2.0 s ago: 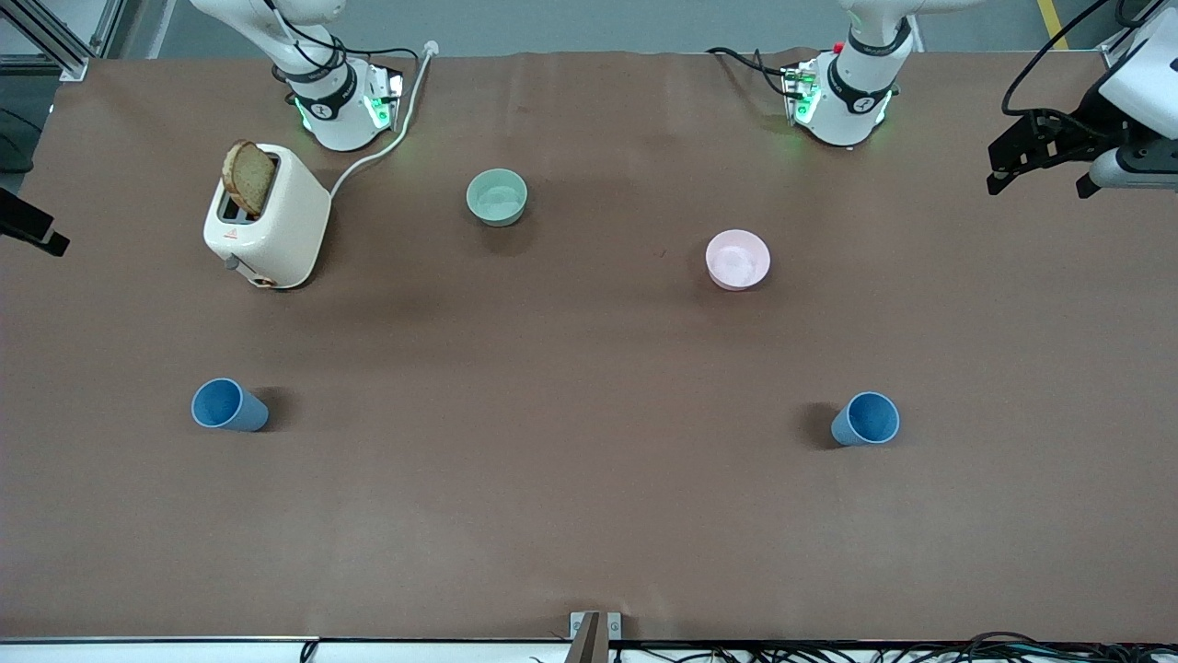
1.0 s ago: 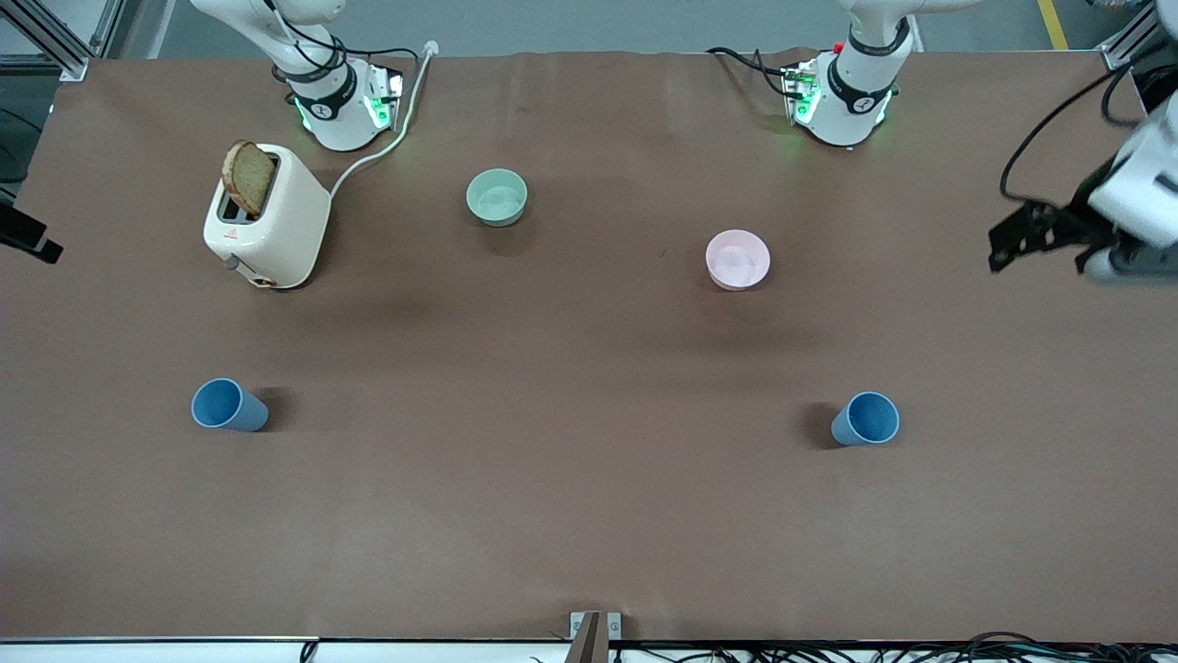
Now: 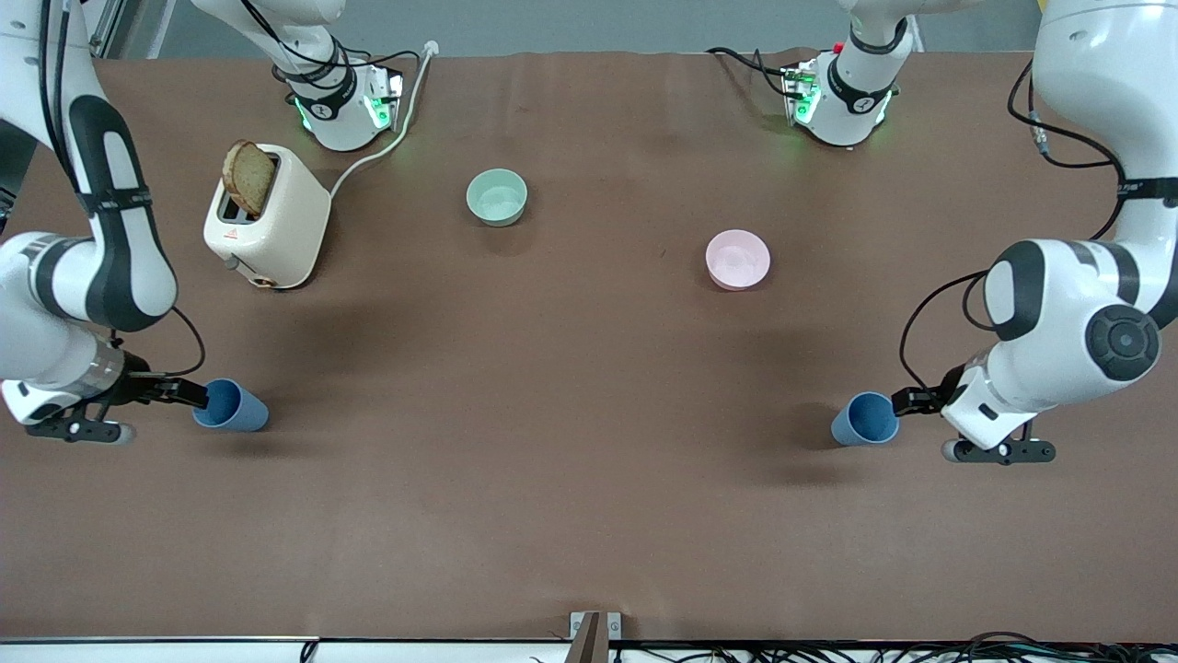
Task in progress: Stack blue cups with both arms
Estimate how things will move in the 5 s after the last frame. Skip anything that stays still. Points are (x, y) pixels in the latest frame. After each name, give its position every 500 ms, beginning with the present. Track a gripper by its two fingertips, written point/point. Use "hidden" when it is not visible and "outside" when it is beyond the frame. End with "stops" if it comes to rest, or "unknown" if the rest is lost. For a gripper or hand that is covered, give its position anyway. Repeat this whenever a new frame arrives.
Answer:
blue cup: (228, 405) (228, 405) (228, 405) (222, 409) (215, 413) (202, 417) (177, 409) (180, 395) (298, 382) (400, 355) (488, 334)
blue cup: (865, 420) (865, 420) (865, 420) (851, 416) (834, 411) (780, 395) (655, 361) (596, 363) (580, 363) stops
robot's left gripper: (899, 412)/(941, 411) (885, 419)/(914, 417) (882, 419)/(904, 417) (889, 419)/(891, 419) (901, 430)/(903, 430) (803, 390)/(806, 390) (679, 348)/(681, 348) (614, 349)/(617, 348) (598, 351)/(601, 350) (596, 370)/(633, 354) (788, 367)/(851, 343)
robot's right gripper: (146, 399)/(199, 403) (170, 405)/(219, 409) (194, 409)/(220, 411) (206, 411)/(209, 412) (196, 413)/(199, 413) (182, 419)/(185, 420) (153, 412)/(156, 413) (152, 398)/(155, 398) (278, 385)/(281, 385) (362, 361)/(365, 362) (477, 335)/(480, 336)

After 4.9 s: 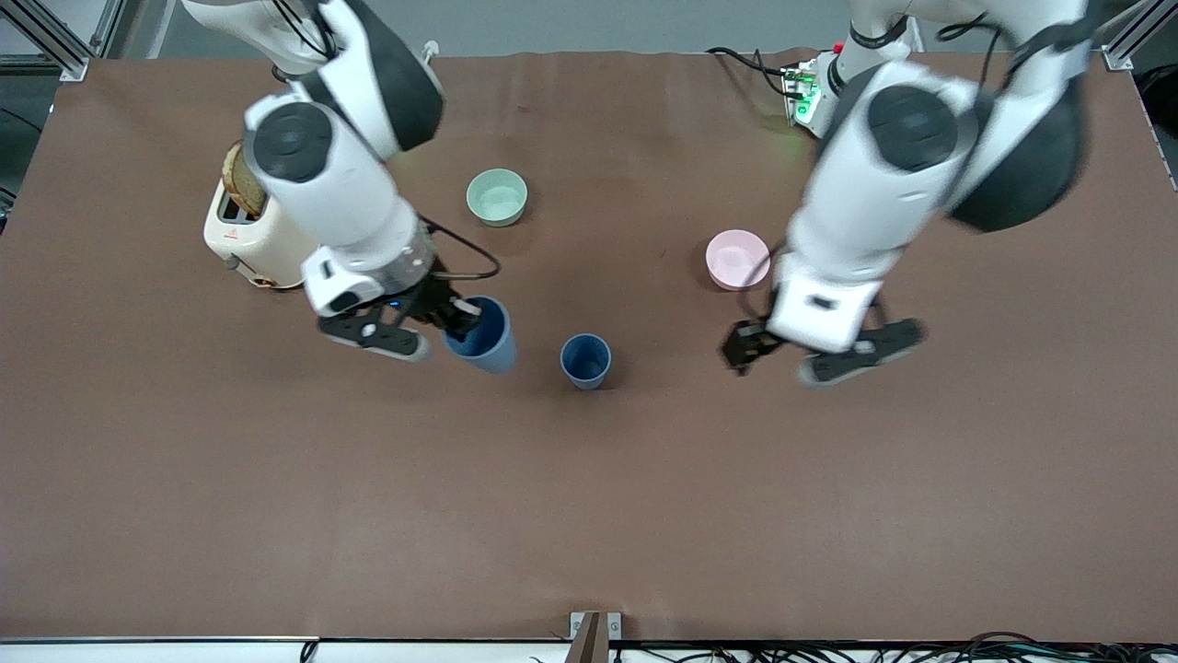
blue cup: (480, 333) (517, 335) (553, 337) (589, 339) (588, 345) (587, 349) stops
robot's left gripper: (736, 370)/(797, 345) (939, 328)/(1014, 309) (1012, 250)/(1100, 243) (1007, 216)/(1094, 212) (985, 187)/(1067, 185) (985, 188)/(1067, 186) (982, 187)/(1065, 189) (975, 189)/(1057, 192) stops
robot's right gripper: (453, 335)/(456, 336) (557, 320)/(560, 321) (560, 334)/(563, 335) (564, 336)/(566, 337) (563, 344)/(566, 345) (564, 344)/(567, 345) (562, 344)/(569, 346) (545, 357)/(565, 364) (350, 354)/(406, 384) (130, 325)/(205, 350) outside/(53, 304)

